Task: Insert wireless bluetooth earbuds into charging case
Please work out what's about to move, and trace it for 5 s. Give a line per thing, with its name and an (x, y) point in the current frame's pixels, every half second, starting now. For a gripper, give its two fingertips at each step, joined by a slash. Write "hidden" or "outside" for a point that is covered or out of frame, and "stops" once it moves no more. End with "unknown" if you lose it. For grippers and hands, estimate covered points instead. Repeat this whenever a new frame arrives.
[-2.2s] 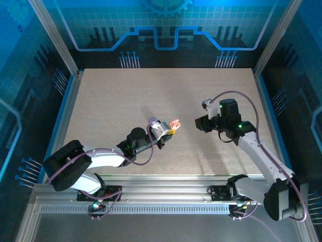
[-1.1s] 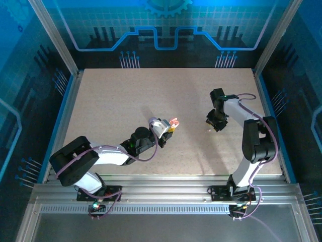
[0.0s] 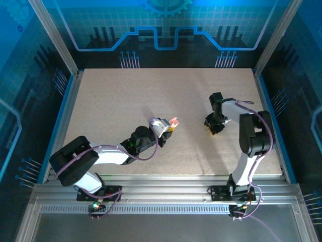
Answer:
pink charging case: (172, 124) (172, 124) (175, 127) (178, 125) (180, 123) (180, 122) (180, 122) (180, 121) (180, 120) (180, 120) (182, 123)
pink earbud: (209, 131) hidden hidden hidden hidden hidden hidden hidden hidden hidden (187, 124)
robot's left gripper: (171, 126)/(173, 127) (171, 125)/(172, 127) (173, 129)/(174, 130) (177, 127)/(179, 129) (180, 125)/(181, 127) (180, 124)/(182, 126) (180, 124)/(182, 125) (181, 123)/(182, 125) (181, 123)/(182, 124) (180, 122)/(182, 124) (182, 125)/(183, 127)
robot's right gripper: (209, 129)/(212, 132) (211, 130)/(212, 132) (208, 126)/(210, 127) (202, 120)/(204, 122) (192, 115)/(194, 116) (186, 115)/(187, 116) (185, 114)/(187, 115) (185, 114)/(187, 115) (185, 116)/(187, 116) (183, 116)/(189, 117) (186, 122)/(194, 116)

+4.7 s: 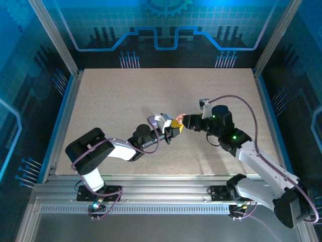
pink charging case: (181, 120) (183, 125) (185, 128) (185, 129) (184, 131) (181, 133) (178, 135) stops
pink earbud: hidden (187, 124) (188, 129) (187, 131) hidden hidden hidden hidden hidden hidden hidden
robot's left gripper: (181, 123)/(182, 124) (182, 127)/(183, 129) (184, 130)/(184, 132) (184, 131)/(184, 133) (182, 130)/(183, 132) (180, 131)/(182, 131) (178, 134)/(180, 134) (168, 139)/(179, 136) (118, 110)/(136, 109) (98, 117)/(116, 116) (99, 113)/(116, 111)
robot's right gripper: (184, 116)/(191, 115) (191, 127)/(198, 119) (188, 137)/(193, 126) (185, 137)/(188, 125) (190, 134)/(193, 121) (193, 125)/(203, 120) (194, 122)/(204, 119) (196, 122)/(208, 120) (211, 118)/(229, 119) (213, 116)/(230, 116) (208, 114)/(224, 113)

